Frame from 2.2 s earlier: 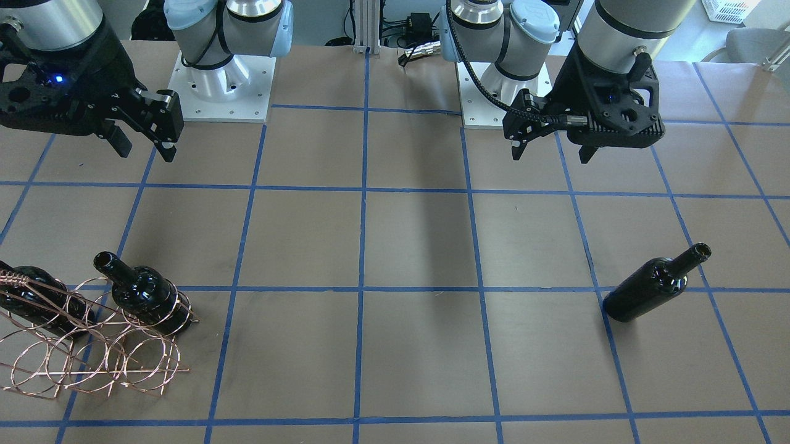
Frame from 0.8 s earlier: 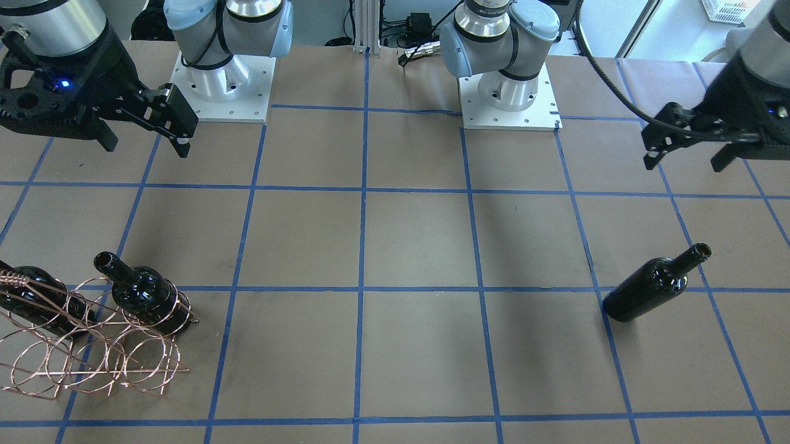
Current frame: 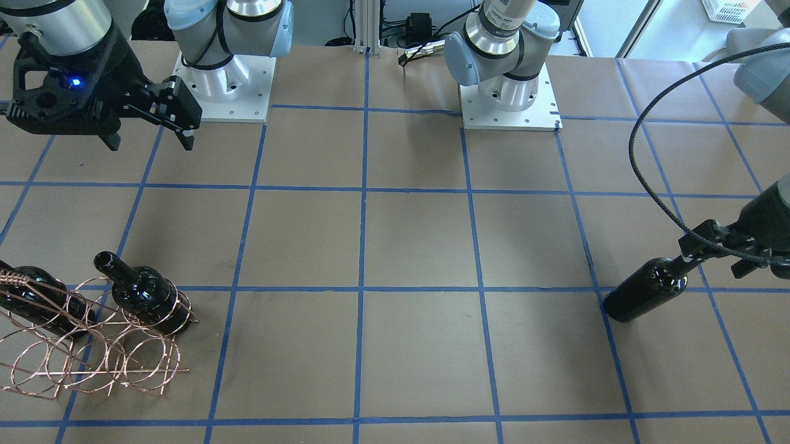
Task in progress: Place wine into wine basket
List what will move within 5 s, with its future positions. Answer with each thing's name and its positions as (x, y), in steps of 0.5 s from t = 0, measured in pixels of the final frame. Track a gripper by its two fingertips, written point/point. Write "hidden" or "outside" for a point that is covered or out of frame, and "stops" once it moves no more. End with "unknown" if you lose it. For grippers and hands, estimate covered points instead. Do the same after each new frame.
dark wine bottle: (652, 286) (652, 286) (652, 286) (652, 286) (651, 281) (630, 269) (552, 247) (474, 224) (426, 207) (390, 192) (388, 189)
robot's left gripper: (734, 273)/(681, 267) (721, 275)/(671, 270) (715, 271)/(672, 267) (702, 270)/(676, 268) (697, 267)/(679, 266) (690, 250)/(672, 249) (613, 227)/(595, 227) (503, 200)/(484, 201) (426, 182)/(408, 185) (402, 167)/(385, 171) (397, 162)/(380, 166)

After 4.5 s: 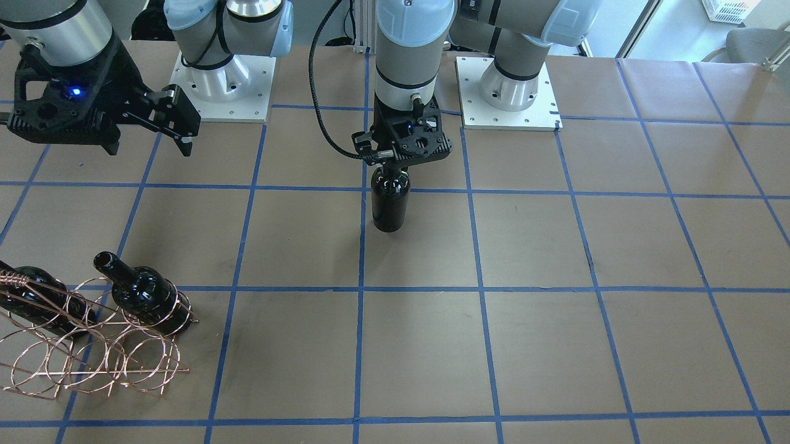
robot's left gripper: (402, 168)/(385, 171) (397, 162)/(380, 166) (394, 162)/(377, 166) (392, 159)/(376, 163) (391, 158)/(375, 161) (390, 160)/(374, 163) (395, 160)/(372, 164) (407, 161)/(373, 167) (485, 167)/(427, 167) (588, 157)/(527, 153) (646, 151)/(585, 148)
robot's right gripper: (187, 151)/(119, 150) (190, 153)/(123, 152) (190, 154)/(123, 152) (187, 153)/(120, 151) (186, 154)/(118, 152) (185, 154)/(117, 152) (185, 154)/(117, 152) (186, 153)/(118, 151) (191, 158)/(123, 156) (270, 146)/(204, 145) (365, 122)/(303, 126)

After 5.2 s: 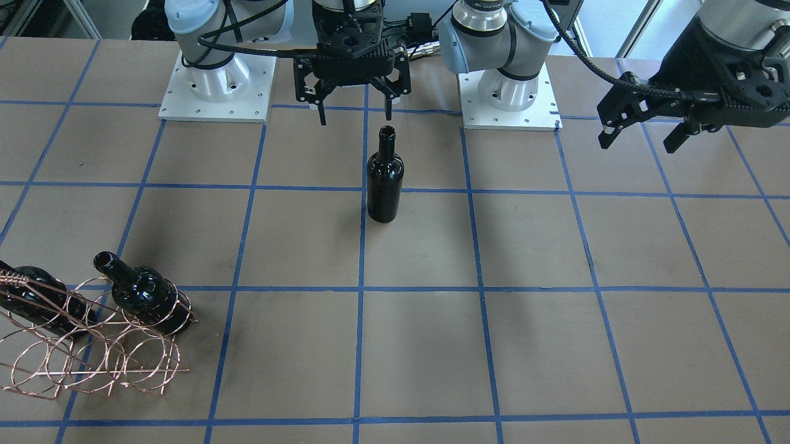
dark wine bottle: (384, 183) (384, 183) (384, 183) (384, 183) (384, 183) (384, 183) (384, 183) (384, 184) (385, 188) (353, 195) (301, 203)
robot's left gripper: (661, 149)/(601, 146) (670, 145)/(611, 141) (667, 141)/(608, 137) (662, 134)/(603, 129) stops
robot's right gripper: (383, 120)/(324, 124) (408, 125)/(354, 129) (407, 136)/(358, 139) (408, 145)/(361, 148) (405, 151)/(364, 154) (403, 153)/(367, 155) (394, 155)/(378, 157) (398, 155)/(382, 157) (400, 158)/(384, 161) (373, 175)/(356, 179) (334, 195)/(316, 200)

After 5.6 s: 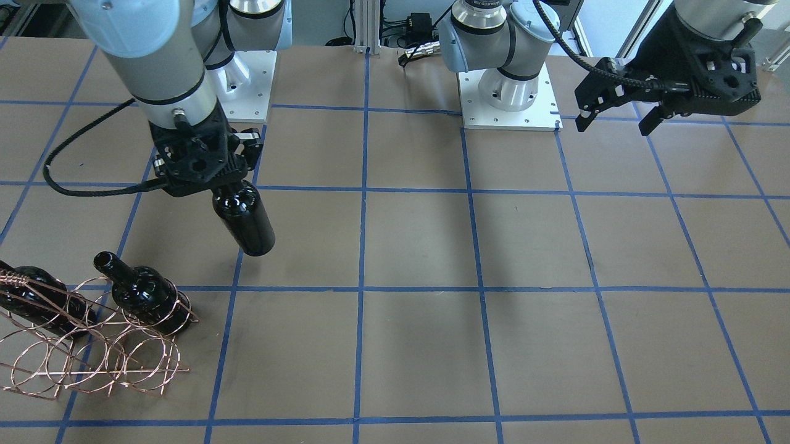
dark wine bottle: (241, 212) (164, 202) (87, 191) (62, 208) (53, 232) (48, 253) (50, 264) (53, 275) (62, 284) (78, 290) (81, 290)
robot's left gripper: (637, 132)/(579, 129) (583, 140)/(522, 139) (558, 146)/(495, 145) (554, 152)/(491, 151) stops
robot's right gripper: (239, 184)/(219, 190) (150, 162)/(128, 168) (64, 152)/(38, 159) (31, 164)/(2, 171) (20, 196)/outside (13, 220)/outside (17, 242)/outside (20, 251)/outside (25, 258)/outside (14, 252)/(14, 252) (13, 239)/(12, 239)

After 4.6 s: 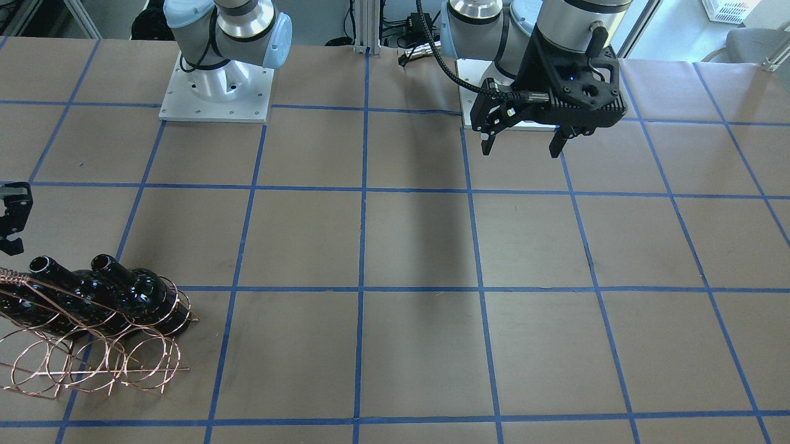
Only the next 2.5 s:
robot's right gripper: (14, 248)/(13, 249) (14, 231)/(11, 232) (77, 174)/(22, 180) (199, 158)/(124, 160) (232, 157)/(161, 160) (227, 153)/(156, 156)

